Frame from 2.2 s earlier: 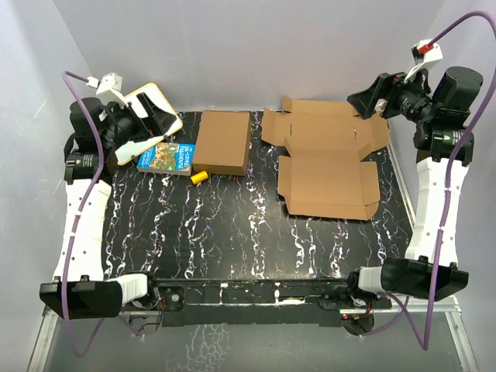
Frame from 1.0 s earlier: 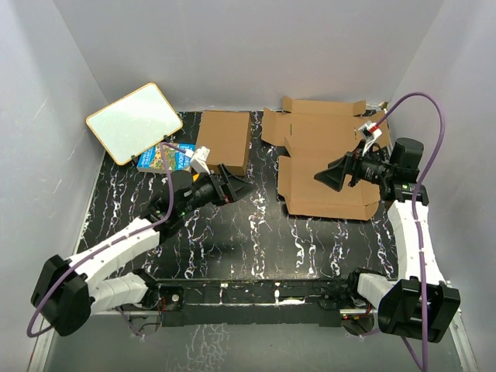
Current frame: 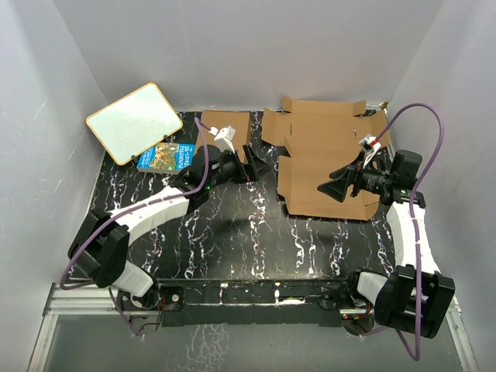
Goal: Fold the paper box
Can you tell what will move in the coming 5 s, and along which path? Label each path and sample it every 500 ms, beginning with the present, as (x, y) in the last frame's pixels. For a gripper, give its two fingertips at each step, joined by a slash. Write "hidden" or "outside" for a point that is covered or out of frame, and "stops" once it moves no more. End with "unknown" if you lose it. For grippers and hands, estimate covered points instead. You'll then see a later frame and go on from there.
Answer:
unfolded cardboard box blank: (326, 157) (326, 157) (326, 157) (327, 157) (329, 157) (327, 158) (321, 160) (292, 167) (282, 180) (285, 186) (285, 187)
robot's left gripper: (254, 169)/(272, 167) (250, 162)/(264, 155) (262, 154)/(276, 148) (279, 168)/(289, 166) (279, 174)/(285, 173) (286, 179)/(290, 178) (282, 163)/(284, 163) (257, 173)/(258, 173) (247, 205)/(250, 204) (225, 206)/(243, 209) (202, 172)/(225, 173)
robot's right gripper: (318, 185)/(330, 174) (318, 186)/(328, 175) (318, 186)/(329, 175) (318, 186)/(329, 174) (318, 186)/(329, 174) (318, 186)/(329, 174) (318, 187)/(328, 175) (317, 188)/(327, 175) (317, 190)/(327, 178) (323, 192)/(334, 179) (326, 191)/(337, 179)

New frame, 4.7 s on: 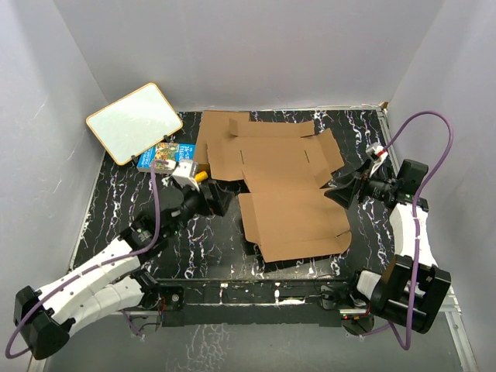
unfolded cardboard box blank: (285, 187) (285, 187) (285, 187) (285, 187) (285, 187) (285, 187) (285, 187) (285, 187) (285, 187) (265, 189) (265, 191)
robot's left gripper: (208, 188)/(233, 192) (197, 175)/(218, 170) (199, 175)/(210, 170) (202, 168)/(213, 162) (199, 164)/(210, 159) (198, 167)/(211, 162) (204, 169)/(217, 164) (212, 164)/(222, 160) (213, 166)/(217, 165) (198, 172)/(199, 172) (199, 194)/(205, 190)

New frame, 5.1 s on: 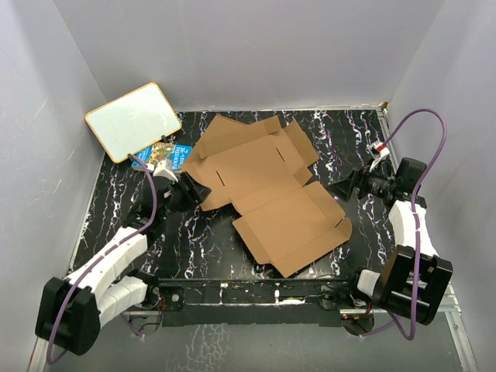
unfolded cardboard box blank: (267, 191) (267, 191) (267, 191) (269, 190) (273, 185) (277, 180) (289, 161) (291, 161) (293, 159) stops
small yellow cylinder: hidden (209, 211) (213, 218) (214, 221) (212, 218) (211, 215) (209, 209) (206, 202) (203, 196) (200, 188) (197, 184)
robot's left gripper: (196, 195)/(209, 189) (190, 190)/(211, 188) (194, 191)/(214, 191) (205, 204)/(221, 206) (203, 212)/(220, 213) (200, 154)/(223, 161) (202, 135)/(221, 135) (220, 121)/(233, 119) (222, 131)/(231, 129) (215, 134)/(230, 132) (214, 133)/(229, 131)
robot's right gripper: (327, 185)/(341, 178) (326, 194)/(342, 189) (325, 200)/(339, 196) (329, 202)/(334, 201) (330, 200)/(332, 199) (338, 172)/(339, 171) (346, 160)/(347, 160) (347, 159)/(347, 158) (348, 152)/(349, 151) (350, 146)/(351, 146) (350, 146)/(351, 145)

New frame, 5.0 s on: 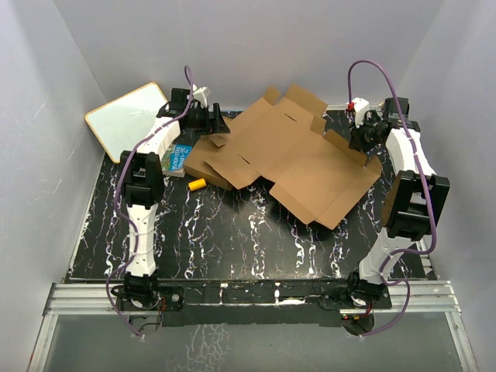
unfolded cardboard box blank: (293, 157) (295, 149) (301, 131) (306, 129) (309, 134) (312, 138) (314, 141) (313, 142) (317, 138) (322, 110) (292, 80)
robot's left gripper: (214, 133)/(229, 131) (212, 130)/(226, 129) (205, 99)/(217, 104) (217, 92)/(226, 102) (241, 84)/(251, 109) (288, 75)/(291, 107) (317, 100)/(316, 128) (319, 101)/(320, 115) (322, 105)/(322, 108) (317, 71)/(318, 73) (253, 24)/(255, 25)
robot's right gripper: (350, 146)/(351, 145) (352, 136)/(353, 136) (357, 114)/(357, 113) (353, 109)/(354, 107) (353, 104)/(354, 102) (348, 106)/(349, 104) (342, 112)/(343, 110) (340, 115)/(341, 113) (342, 113)/(343, 110) (341, 107)/(367, 70) (327, 127)/(347, 103)

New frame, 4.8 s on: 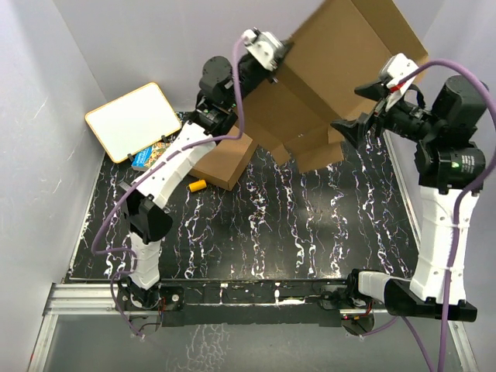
unfolded cardboard box blank: (322, 81) (246, 77) (234, 78) (245, 81) (255, 86) (259, 88) (260, 91) (259, 91) stops
robot's left gripper: (291, 39)/(293, 41) (219, 26)/(221, 27) (208, 34)/(209, 34) (197, 33)/(198, 34) (207, 44)/(207, 45) (212, 51)/(213, 52) (215, 52)/(215, 53) (215, 51)/(215, 52) (213, 49)/(213, 50) (212, 48)/(212, 49) (209, 44)/(211, 50)
robot's right gripper: (331, 119)/(354, 89) (337, 123)/(359, 105) (336, 104)/(350, 88) (343, 77)/(355, 58) (346, 71)/(358, 50) (346, 71)/(355, 54) (339, 76)/(342, 66) (337, 78)/(339, 73) (337, 81)/(338, 78) (333, 86)/(334, 83) (334, 87)/(334, 86)

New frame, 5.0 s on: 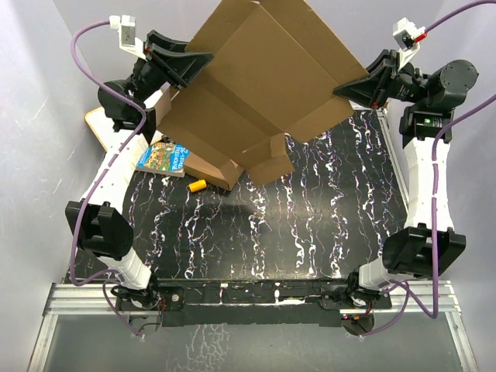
unfolded cardboard box blank: (256, 91) (287, 91) (320, 111) (315, 109) (315, 106) (315, 103) (307, 113) (290, 139) (275, 164) (268, 168) (265, 169)
robot's left gripper: (209, 44)/(211, 51) (180, 79)/(196, 93) (193, 115)/(210, 126) (228, 105)/(240, 120) (230, 90)/(243, 107) (244, 96)/(249, 101) (238, 111)/(239, 113) (222, 149)/(223, 150) (209, 183)/(213, 185) (193, 146)/(205, 154) (205, 139)/(209, 149)
robot's right gripper: (334, 87)/(334, 86) (355, 96)/(356, 95) (363, 117)/(364, 117) (366, 113)/(367, 113) (365, 111)/(366, 111) (367, 108)/(368, 107) (373, 97)/(374, 96) (361, 106)/(361, 105) (329, 134)/(330, 133) stops

